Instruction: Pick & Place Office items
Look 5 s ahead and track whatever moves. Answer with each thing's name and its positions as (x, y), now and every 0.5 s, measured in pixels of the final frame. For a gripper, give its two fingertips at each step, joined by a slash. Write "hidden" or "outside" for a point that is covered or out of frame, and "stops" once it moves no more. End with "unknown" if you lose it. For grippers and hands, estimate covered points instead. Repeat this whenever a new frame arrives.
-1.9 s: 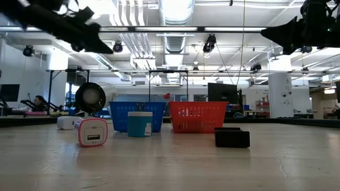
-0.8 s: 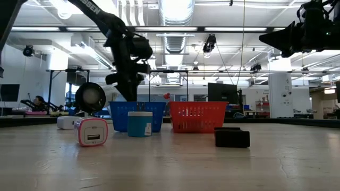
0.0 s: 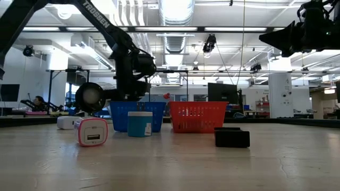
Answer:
black and white charger: hidden hidden (123, 93) (114, 73) (104, 48) (102, 46) (104, 52) (108, 56) (111, 59) (118, 58) (126, 57)
robot's left gripper: (133, 119)/(122, 122) (127, 126)/(121, 127) (124, 108)/(121, 110) (121, 63)/(122, 62) (108, 49)/(107, 46) (108, 51)/(106, 48) (109, 56)/(106, 54) (113, 60)/(111, 58) (116, 65)/(114, 63) (119, 60)/(117, 58) (124, 61)/(123, 58)

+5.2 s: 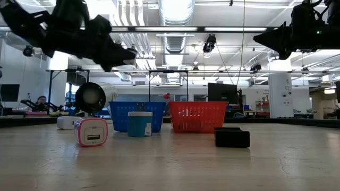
black and white charger: (130, 56) (180, 70) (198, 99) hidden hidden hidden hidden hidden hidden hidden hidden
robot's left gripper: (136, 61)/(135, 57) (185, 76)/(186, 74) (200, 106)/(200, 105) (201, 96)/(202, 93) (158, 34)/(152, 26) (113, 38)/(113, 38) (111, 52)/(111, 52) (104, 41)/(104, 41) (98, 49)/(98, 48) (97, 53)/(97, 53) (97, 53)/(97, 53)

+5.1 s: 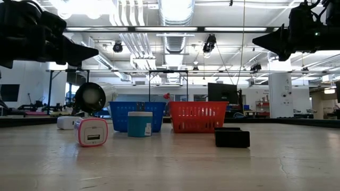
robot's left gripper: (97, 52)/(97, 52) (95, 50)/(95, 50) (96, 37)/(95, 36) (97, 39)/(97, 39) (100, 44)/(100, 44) (100, 47)/(100, 47) (103, 54)/(103, 54) (102, 58)/(102, 58) (102, 59)/(102, 59) (100, 68)/(100, 67) (97, 71)/(97, 71)
robot's right gripper: (253, 42)/(253, 42) (253, 40)/(253, 40) (253, 40)/(253, 40) (252, 45)/(252, 45) (249, 39)/(249, 39) (245, 35)/(245, 36) (239, 37)/(239, 38) (226, 61)/(226, 61) (228, 53)/(228, 53) (295, 46)/(295, 46) outside

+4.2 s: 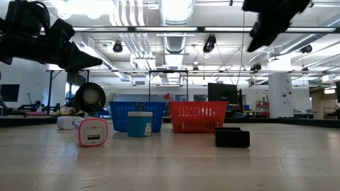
flat dark blue box: hidden hidden hidden hidden hidden hidden (265, 17) (257, 6) (259, 6) (259, 6) (252, 5)
robot's left gripper: (101, 62)/(101, 62) (100, 68)/(100, 67) (95, 74)/(95, 74) (94, 77)/(94, 77) (94, 78)/(94, 77) (94, 78)/(94, 77) (93, 79)/(93, 79) (92, 81)/(92, 81) (92, 81)/(92, 81) (94, 78)/(93, 77) (99, 72)/(99, 71)
robot's right gripper: (251, 51)/(251, 51) (338, 45)/(334, 47) outside outside outside outside (316, 31)/(294, 44) outside/(242, 0) (259, 4)/(254, 11) outside/(259, 4) outside/(251, 3)

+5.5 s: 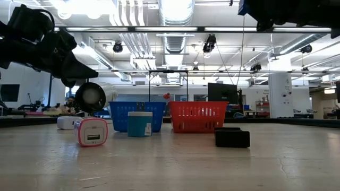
flat dark blue box: (245, 3) (226, 6) (211, 9) (195, 16) (163, 44) (138, 83) (133, 100) hidden hidden hidden hidden
robot's left gripper: (97, 75)/(97, 75) (97, 75)/(97, 75) (97, 75)/(97, 75) (96, 76)/(96, 75) (99, 70)/(98, 69) (99, 70)/(98, 70) (99, 68)/(99, 67) (99, 66)/(99, 66) (96, 47)/(96, 47) (96, 48)/(96, 47) (97, 52)/(97, 52)
robot's right gripper: outside/(240, 4) (223, 7)/(220, 11) (210, 11)/(208, 15) (197, 16)/(195, 19) (163, 44)/(164, 47) (142, 99)/(143, 98) (140, 93)/(142, 93) (181, 0)/(180, 7) outside (251, 27)/(251, 28) (258, 27)/(258, 28)

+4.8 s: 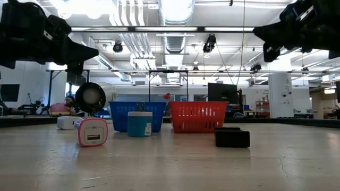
robot's left gripper: (97, 52)/(97, 52) (99, 41)/(99, 41) (101, 59)/(101, 59) (101, 55)/(101, 55) (100, 64)/(99, 64) (100, 63)/(100, 63) (100, 63)/(100, 63) (100, 63)/(100, 63) (100, 64)/(100, 64) (100, 67)/(100, 67) (100, 67)/(100, 67)
robot's right gripper: (253, 30)/(253, 31) (268, 22)/(267, 22) (263, 33)/(263, 33) (263, 34)/(263, 34) (261, 40)/(261, 40) (261, 40)/(261, 40) (260, 39)/(260, 40) (260, 40)/(260, 40) (258, 44)/(258, 45) (253, 47)/(253, 48) (252, 49)/(252, 49)

